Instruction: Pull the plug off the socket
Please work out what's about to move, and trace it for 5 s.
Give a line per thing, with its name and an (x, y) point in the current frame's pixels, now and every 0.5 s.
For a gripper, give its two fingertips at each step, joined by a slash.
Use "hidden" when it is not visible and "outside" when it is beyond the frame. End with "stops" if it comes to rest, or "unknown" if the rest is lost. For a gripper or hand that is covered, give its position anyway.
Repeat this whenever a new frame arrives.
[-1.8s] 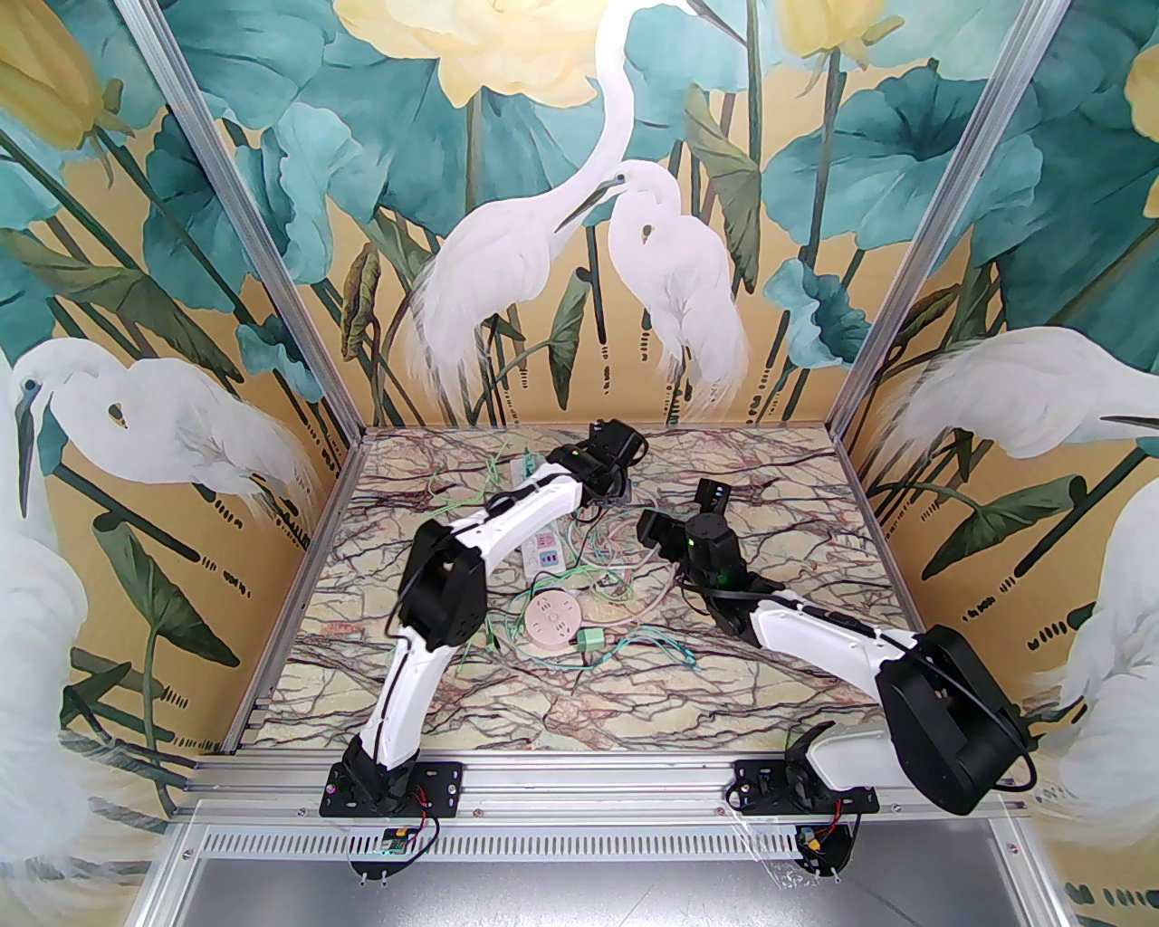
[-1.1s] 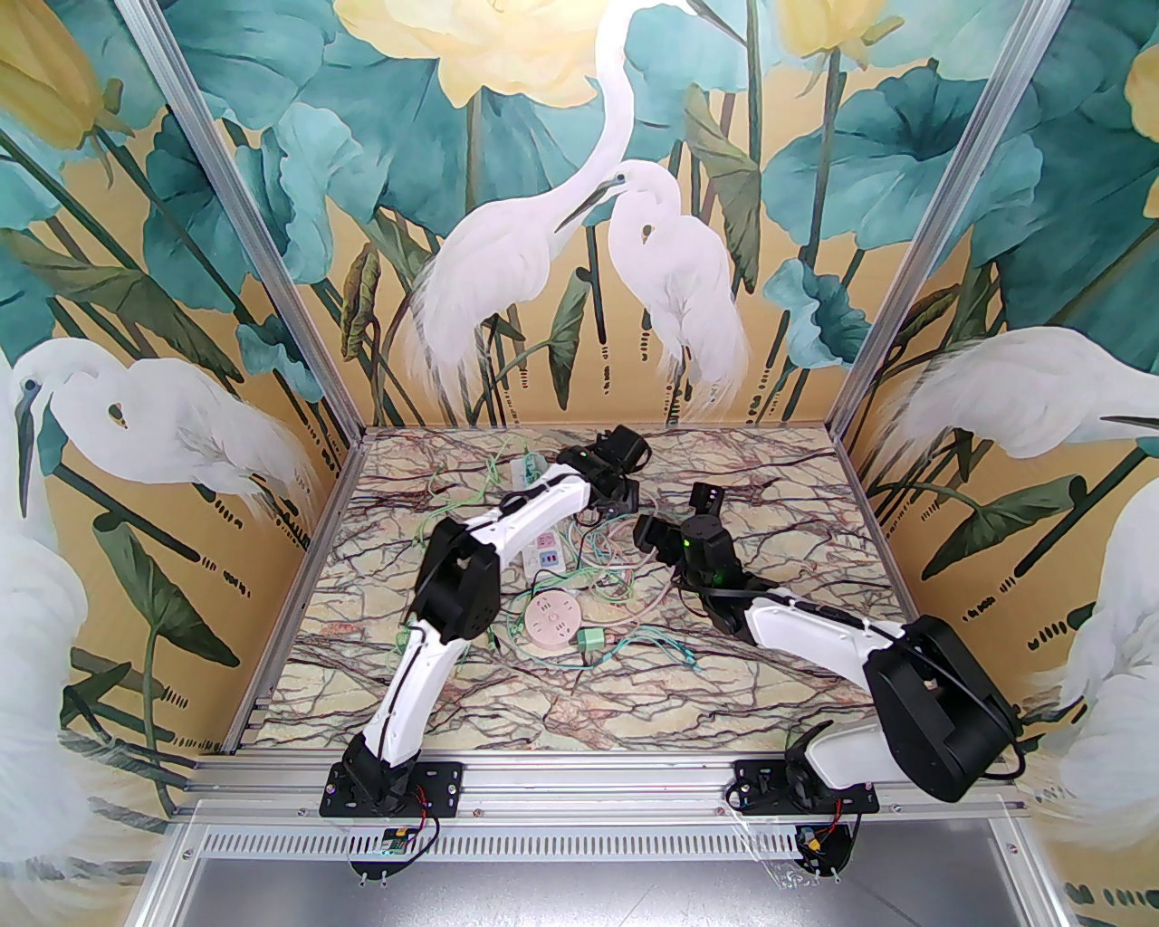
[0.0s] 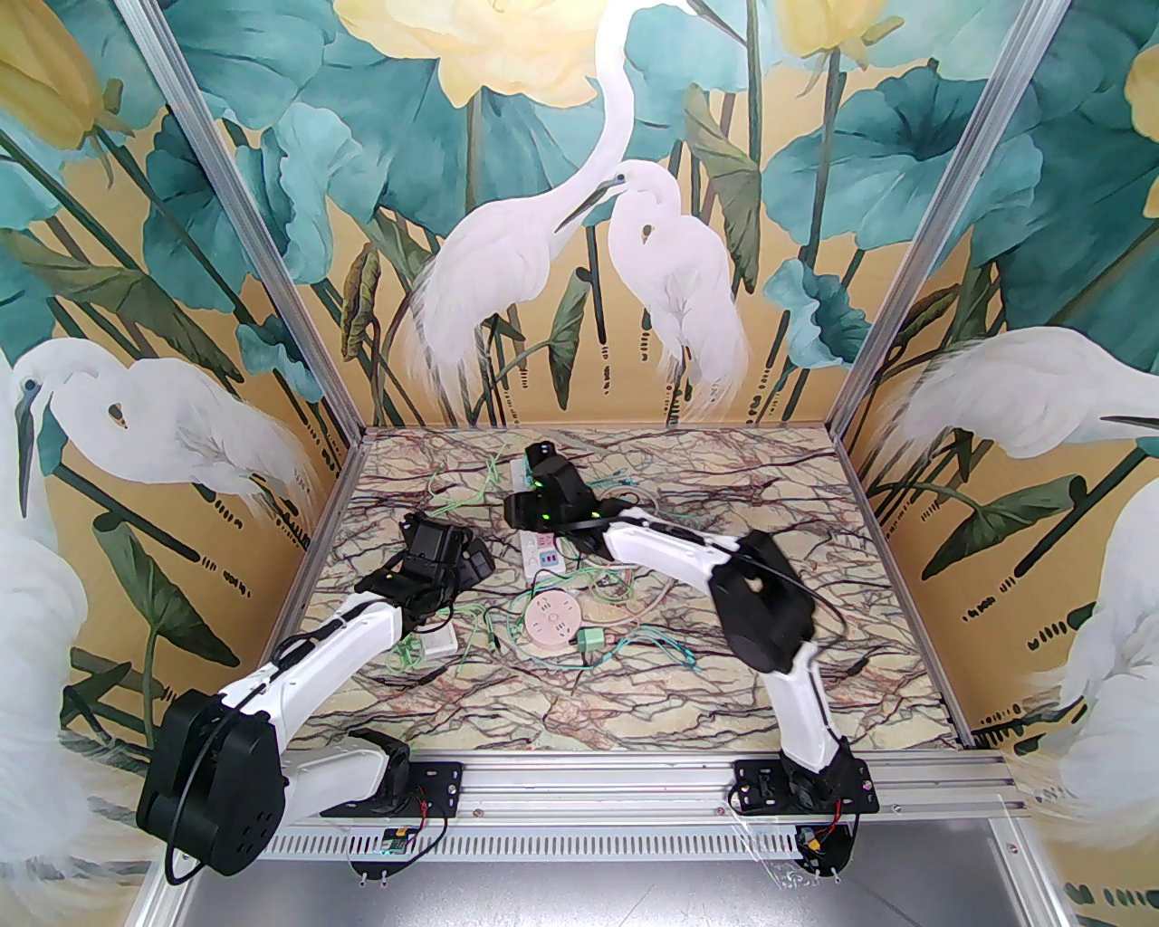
white power strip: (538, 520) (539, 522) (540, 523) (545, 528) (558, 540) stops
round pink socket: (552, 619) (552, 619) (552, 619) (557, 622) (574, 635) stops
green plug: (590, 641) (590, 641) (590, 641) (594, 644) (608, 657) stops
left gripper: (462, 563)/(487, 581) (464, 560)/(490, 577) (467, 558)/(494, 573) (474, 555)/(499, 570) (499, 549)/(516, 563) (519, 537)/(529, 549) (524, 531)/(532, 544) stops
right gripper: (518, 520)/(551, 511) (522, 517)/(550, 509) (526, 514)/(549, 508) (532, 516)/(552, 510) (543, 528)/(563, 523) stops

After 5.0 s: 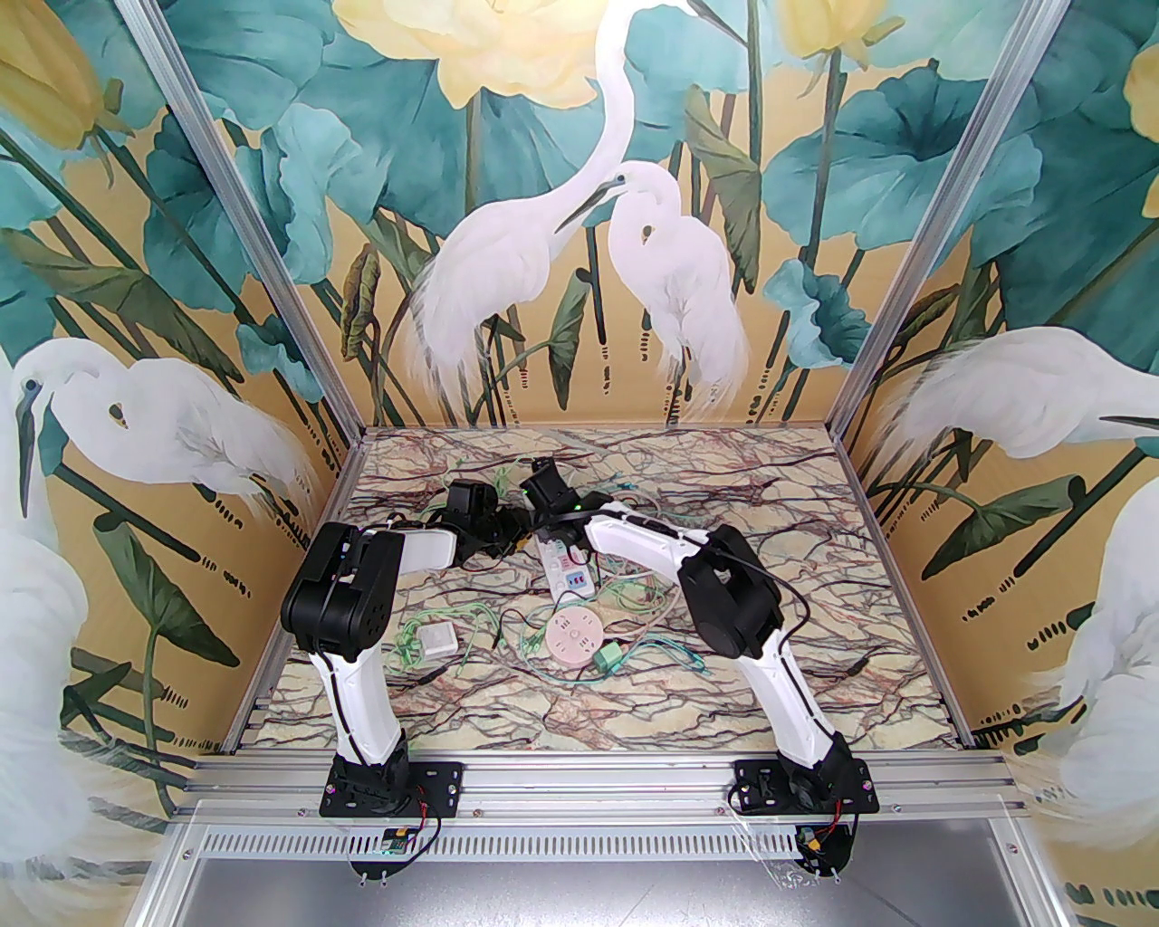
teal plug: hidden hidden hidden (543, 487) (543, 487) (543, 487) hidden hidden hidden hidden (523, 500)
left gripper: (529, 525)/(536, 540) (529, 525)/(536, 540) (529, 525)/(536, 540) (529, 525)/(536, 540) (521, 529)/(530, 544) (493, 538)/(507, 552) (474, 545)/(491, 561) (474, 545)/(491, 561) (474, 545)/(491, 561) (474, 545)/(491, 561) (483, 541)/(498, 556)
right gripper: (543, 525)/(563, 520) (540, 523)/(560, 518) (568, 519)/(589, 515) (597, 514)/(618, 512) (606, 512)/(633, 511) (570, 514)/(599, 509) (538, 511)/(567, 505) (537, 510)/(565, 504) (537, 509)/(561, 503) (538, 509)/(558, 503) (526, 519)/(546, 512)

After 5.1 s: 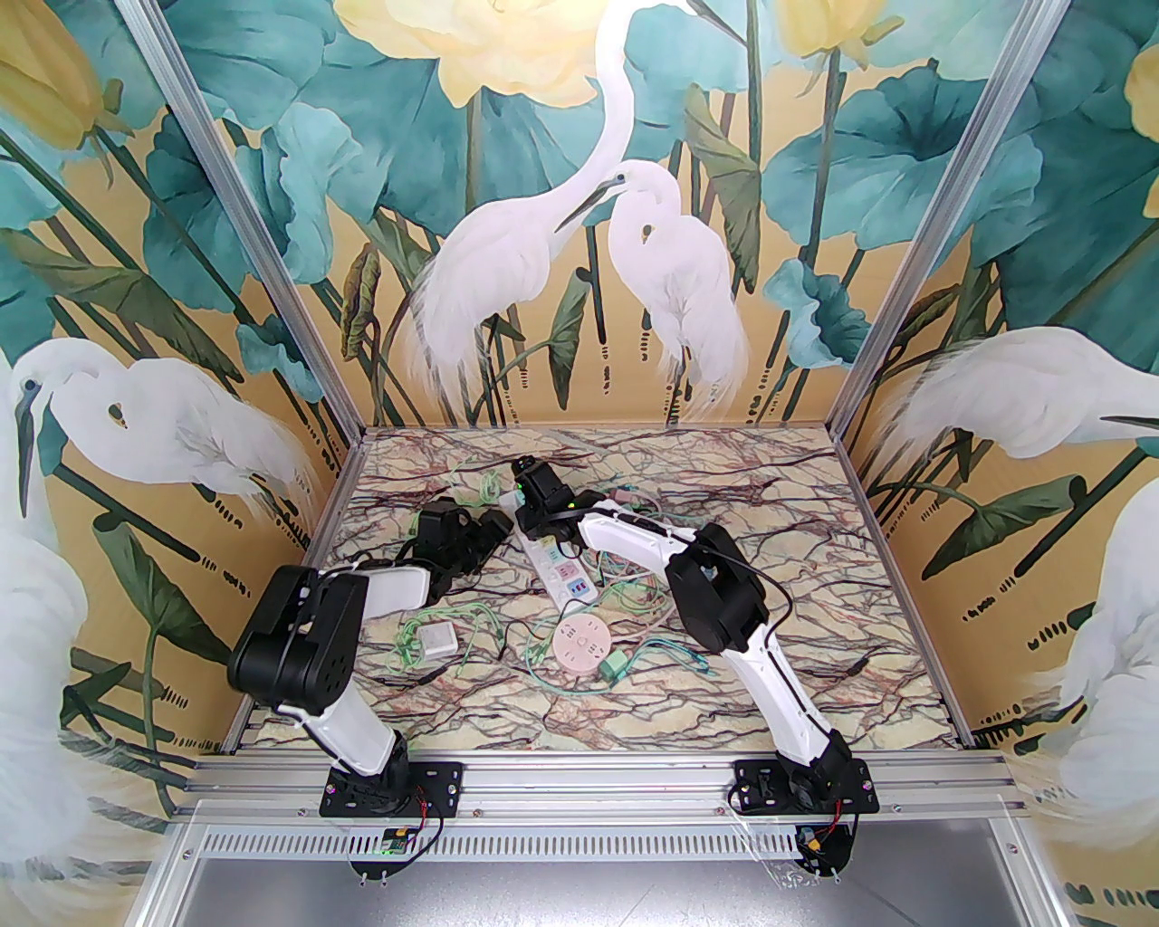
left gripper: (485, 540)/(500, 554) (500, 531)/(510, 544) (508, 524)/(515, 539) (511, 521)/(518, 536) (511, 521)/(518, 536) (511, 521)/(518, 536) (511, 521)/(518, 536) (502, 530)/(510, 545) (484, 541)/(497, 555) (469, 549)/(484, 563) (462, 550)/(479, 565)
right gripper: (523, 521)/(543, 514) (523, 521)/(543, 514) (524, 521)/(544, 514) (524, 520)/(544, 513) (524, 520)/(544, 513) (538, 512)/(558, 505) (565, 500)/(585, 493) (607, 486)/(629, 477) (589, 492)/(615, 482) (546, 506)/(572, 495) (519, 512)/(544, 501)

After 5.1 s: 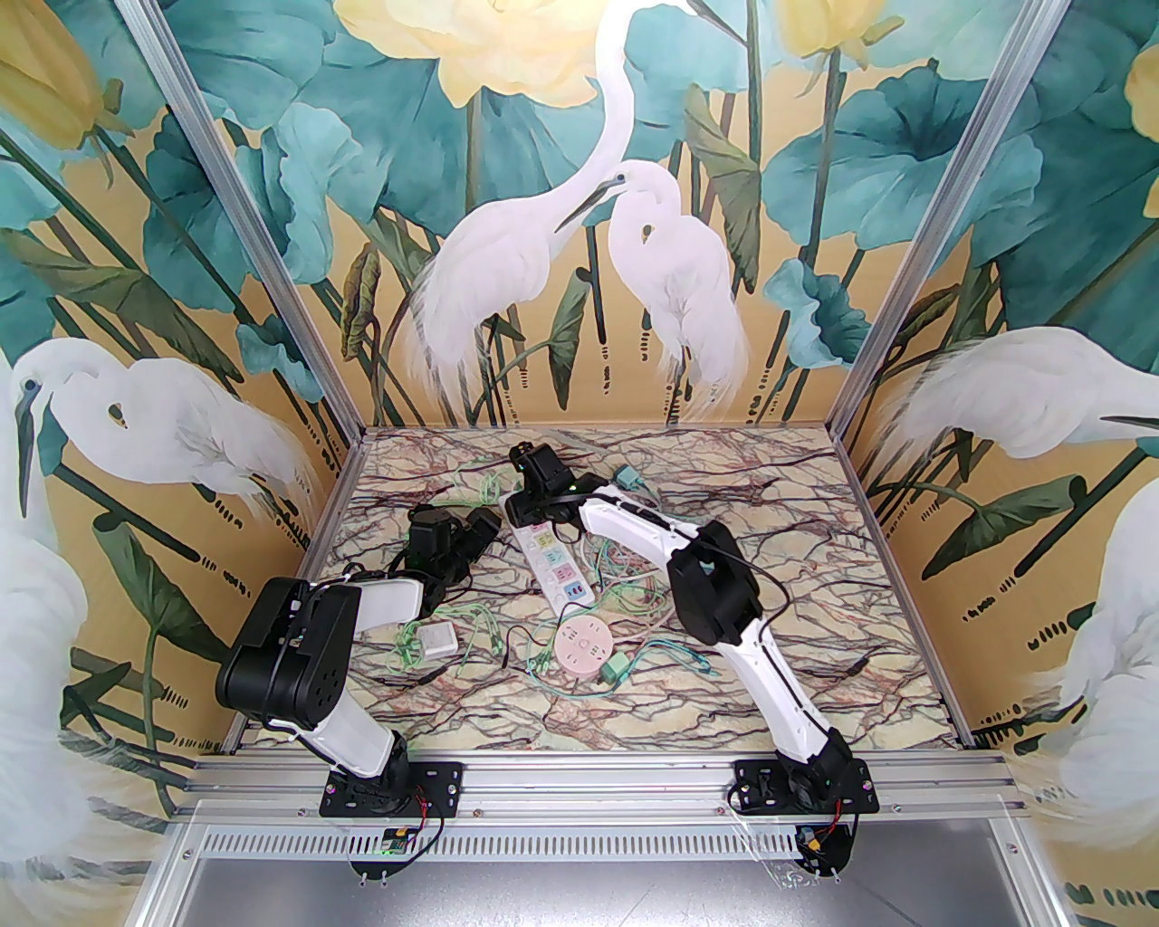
left gripper: (462, 550)/(478, 565) (466, 546)/(481, 560) (485, 525)/(494, 540) (491, 519)/(499, 534) (494, 516)/(501, 531) (494, 516)/(502, 531) (494, 516)/(502, 531) (494, 516)/(502, 531) (494, 516)/(502, 531) (489, 519)/(498, 533) (467, 511)/(503, 516)
right gripper: (514, 512)/(540, 502) (514, 508)/(534, 500) (507, 512)/(527, 503) (508, 512)/(528, 503) (510, 511)/(530, 502) (506, 512)/(526, 503) (523, 505)/(543, 497) (546, 496)/(566, 489) (569, 494)/(589, 487) (571, 507)/(601, 498) (632, 514)/(674, 503)

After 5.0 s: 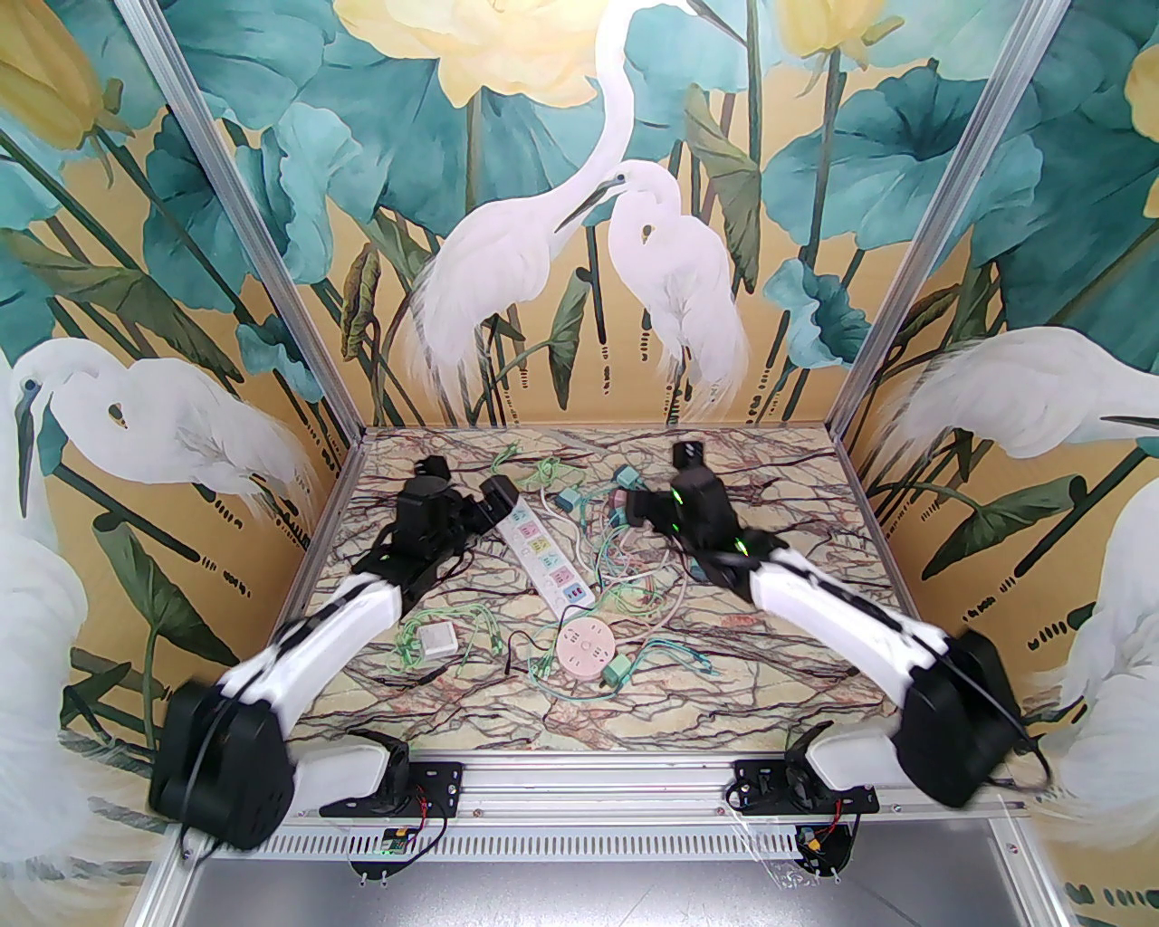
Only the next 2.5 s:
left gripper: (467, 511)/(503, 516) (409, 511)/(456, 529) (394, 519)/(444, 530) (384, 529)/(440, 531) (391, 525)/(449, 525) (391, 525)/(449, 525)
right gripper: (632, 514)/(674, 503) (726, 531)/(804, 543) (748, 527)/(822, 541) stops

